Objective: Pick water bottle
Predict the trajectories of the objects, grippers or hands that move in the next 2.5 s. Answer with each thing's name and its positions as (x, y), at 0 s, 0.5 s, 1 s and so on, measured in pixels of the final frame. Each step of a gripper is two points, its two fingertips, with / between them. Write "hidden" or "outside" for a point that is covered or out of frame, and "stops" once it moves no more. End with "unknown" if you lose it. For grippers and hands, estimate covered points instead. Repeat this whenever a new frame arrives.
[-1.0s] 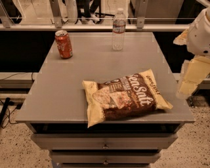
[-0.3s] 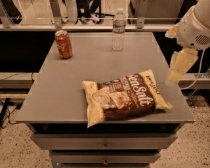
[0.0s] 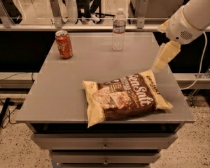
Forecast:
robot gripper: (156, 72)/(154, 68) (145, 64)/(144, 61) (136, 57)/(136, 54) (116, 45)/(117, 42) (107, 39)/(111, 35) (109, 34)/(112, 31)

